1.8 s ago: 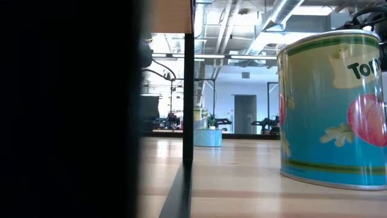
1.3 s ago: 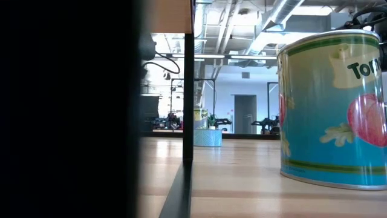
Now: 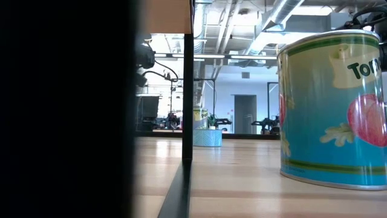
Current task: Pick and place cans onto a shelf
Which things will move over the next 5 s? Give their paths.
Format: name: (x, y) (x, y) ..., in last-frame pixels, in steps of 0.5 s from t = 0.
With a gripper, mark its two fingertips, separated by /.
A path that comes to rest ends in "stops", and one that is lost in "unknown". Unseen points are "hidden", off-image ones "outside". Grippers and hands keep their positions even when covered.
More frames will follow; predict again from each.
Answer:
blue and yellow can: hidden hidden hidden (124, 115) (128, 115) (131, 116) (132, 118) (132, 120) (132, 118) (134, 86) (138, 44)
left gripper: outside outside (120, 98)/(103, 95) (124, 100)/(108, 97) (126, 101)/(110, 98) (129, 101)/(113, 99) (131, 103)/(115, 101) (132, 103)/(116, 101) (131, 102)/(115, 100) (131, 69)/(116, 68) (132, 27)/(117, 28)

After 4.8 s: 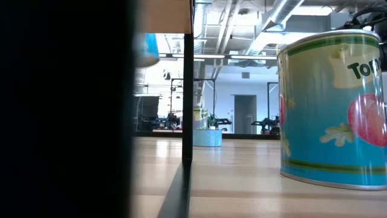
left gripper: (132, 27)/(117, 28) outside outside outside outside outside outside outside outside (154, 51)/(114, 53) (153, 56)/(112, 57)

